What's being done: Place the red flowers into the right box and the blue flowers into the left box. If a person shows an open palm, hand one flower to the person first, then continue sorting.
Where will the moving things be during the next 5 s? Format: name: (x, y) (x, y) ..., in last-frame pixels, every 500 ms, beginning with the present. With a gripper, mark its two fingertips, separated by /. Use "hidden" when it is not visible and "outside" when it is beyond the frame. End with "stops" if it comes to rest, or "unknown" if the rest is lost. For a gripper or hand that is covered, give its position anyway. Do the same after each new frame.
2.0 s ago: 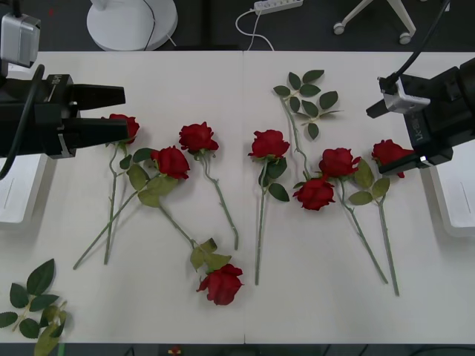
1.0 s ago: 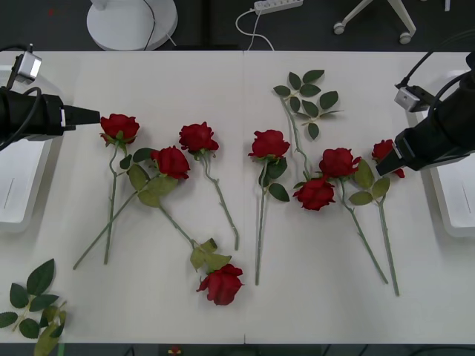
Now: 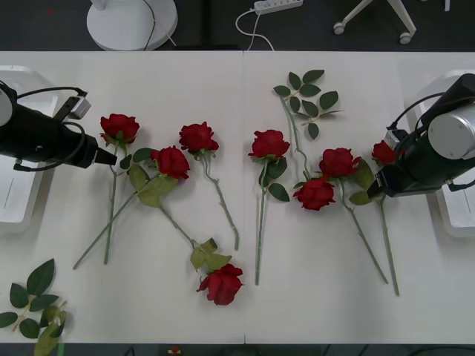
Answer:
red rose with dark leaves: (117, 179) (117, 179) (121, 182) (109, 178) (107, 159) (116, 129) (144, 94) (179, 64) (242, 54) (284, 58) (290, 59)
red rose with olive leaves: (138, 197) (138, 197) (138, 197) (135, 194) (133, 191) stops
red rose with olive leaves: (383, 208) (383, 208) (383, 208) (389, 206) (387, 203) (390, 192) (432, 141) (466, 100) hidden (471, 112) (465, 137)
left gripper: (116, 160)/(92, 155) (125, 173)/(102, 166) (128, 179)/(110, 171) (114, 175)/(106, 171) (110, 159)/(106, 156) (119, 131)/(114, 129) (148, 94)/(143, 93) (184, 59)/(180, 60) (248, 43)/(244, 44) (291, 47)/(287, 48) (298, 47)/(294, 48)
right gripper: (368, 194)/(396, 185) (361, 197)/(393, 191) (357, 200)/(390, 193) (377, 190)/(391, 188) (382, 184)/(387, 183) (385, 173)/(391, 172) (428, 138)/(433, 136) (462, 110)/(467, 108) outside outside outside

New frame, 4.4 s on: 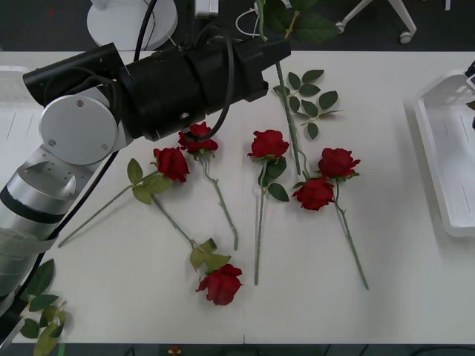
red rose with dark leaves: (283, 58) (290, 59) (290, 59) (290, 59) (290, 59) (290, 59) (290, 59) (289, 60) (286, 67) (296, 73) (350, 71)
red rose with olive leaves: (473, 106) (465, 136) (465, 138) (465, 139) (465, 139) (465, 139) (465, 139) hidden hidden hidden (465, 139)
left gripper: (289, 47)/(286, 48) (298, 47)/(294, 48) (298, 47)/(294, 48) (298, 47)/(295, 48) (299, 46)/(295, 47) (299, 46)/(295, 47) (299, 46)/(295, 47) (301, 46)/(294, 48) (311, 48)/(287, 54) (308, 42)/(269, 54) (260, 55)/(224, 66)
right gripper: outside outside outside (389, 143)/(404, 120) (363, 156)/(366, 131) (317, 172)/(318, 143) (285, 177)/(290, 153) (277, 164)/(279, 156) (277, 164)/(279, 159) (303, 165)/(306, 160) (340, 166)/(344, 162)

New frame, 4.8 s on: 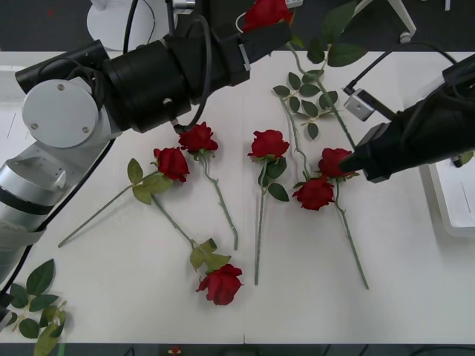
red rose with dark leaves: (312, 74) (408, 67) (465, 63) hidden (473, 108) (472, 117) (471, 119) (471, 119) hidden (471, 119) (471, 119)
red rose with olive leaves: (131, 189) (131, 189) (131, 189) (131, 189) (131, 189) (131, 189) (129, 188) (127, 187) (134, 179) (168, 112) (210, 70)
left gripper: (290, 31)/(251, 46) (214, 91)/(184, 96) (154, 144)/(130, 141) (121, 188)/(95, 178) (117, 212)/(94, 194) (129, 213)/(107, 194) (128, 206)/(113, 192) (123, 197)/(116, 190) (129, 188)/(125, 184) (166, 132)/(161, 130) (221, 83)/(216, 83)
right gripper: (340, 166)/(344, 162) outside outside outside outside outside outside (381, 192)/(405, 184) (357, 194)/(381, 187) (339, 199)/(361, 192) (334, 201)/(353, 195)

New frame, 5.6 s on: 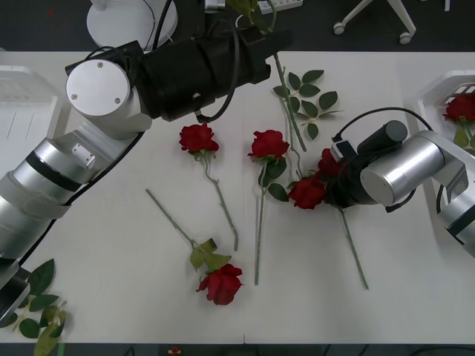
red rose with olive leaves: (273, 46) (284, 46) (295, 47) (301, 47) stops
leafless red rose: (344, 211) (375, 177) (407, 143) (426, 123) hidden hidden hidden hidden (462, 144) stops
left gripper: (291, 38)/(286, 40) (301, 36)/(297, 38) (311, 34)/(307, 36) (318, 32)/(313, 35) stops
right gripper: (329, 200)/(343, 196) (358, 169)/(369, 166) (388, 138)/(395, 135) (406, 120)/(411, 117) outside outside outside outside outside (406, 136)/(408, 117) (359, 142)/(357, 121)

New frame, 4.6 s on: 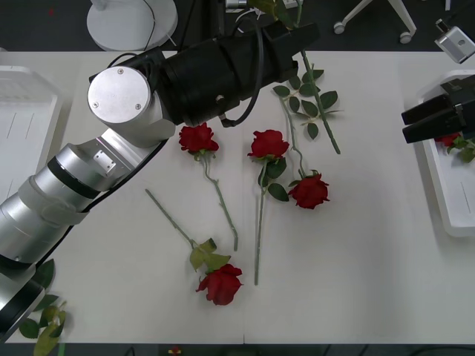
red rose with olive leaves: (301, 47) (301, 47) (301, 47) (300, 47) (300, 49) (311, 64) hidden hidden hidden hidden hidden
left gripper: (319, 31)/(315, 33) (319, 31)/(315, 33) (319, 31)/(315, 33) (320, 31)/(315, 34) (331, 28)/(306, 40) (337, 23)/(299, 42) (291, 57)/(256, 68) (216, 118)/(185, 116) (155, 172)/(130, 159) (147, 203)/(144, 185) (140, 233)/(157, 211)
right gripper: (404, 135)/(402, 117) (348, 143)/(346, 122) (308, 144)/(310, 129) (292, 142)/(295, 134) (292, 141)/(294, 136) (322, 155)/(325, 151) outside outside outside outside outside

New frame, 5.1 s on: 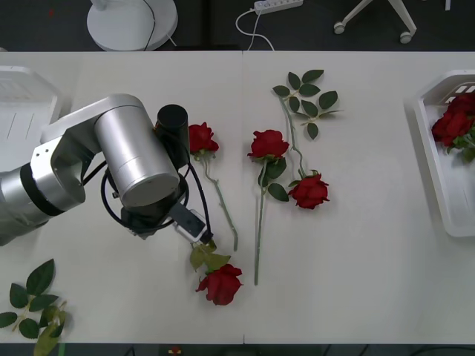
red rose with olive leaves: (198, 253) (198, 253) (200, 251) (207, 240) (210, 231) (211, 207) (213, 155) (215, 86) (227, 51) (276, 44) (318, 43)
red rose with dark leaves: (266, 196) (266, 196) (266, 196) (266, 196) (266, 196) (266, 196) (266, 196) (266, 196) (266, 196) (256, 216) (254, 220)
leafless red rose: (302, 159) (302, 159) (302, 159) (302, 159) (302, 159) (302, 159) (302, 159) (302, 159) (299, 162) (309, 151) (371, 121)
left gripper: (147, 234)/(165, 213) (170, 244)/(187, 223) (176, 240)/(189, 224) (183, 230)/(190, 222) (186, 224)/(190, 219) (186, 209)/(188, 205) (187, 176)/(185, 171) (202, 121)/(197, 118) (231, 72)/(225, 71) (281, 38)/(277, 40) (321, 28)/(316, 31)
right gripper: outside outside outside outside (348, 156)/(364, 116) (310, 153)/(332, 128) (297, 161)/(316, 144) (288, 170)/(307, 155) (296, 164)/(302, 157) (314, 152)/(317, 147) (369, 115)/(372, 111)

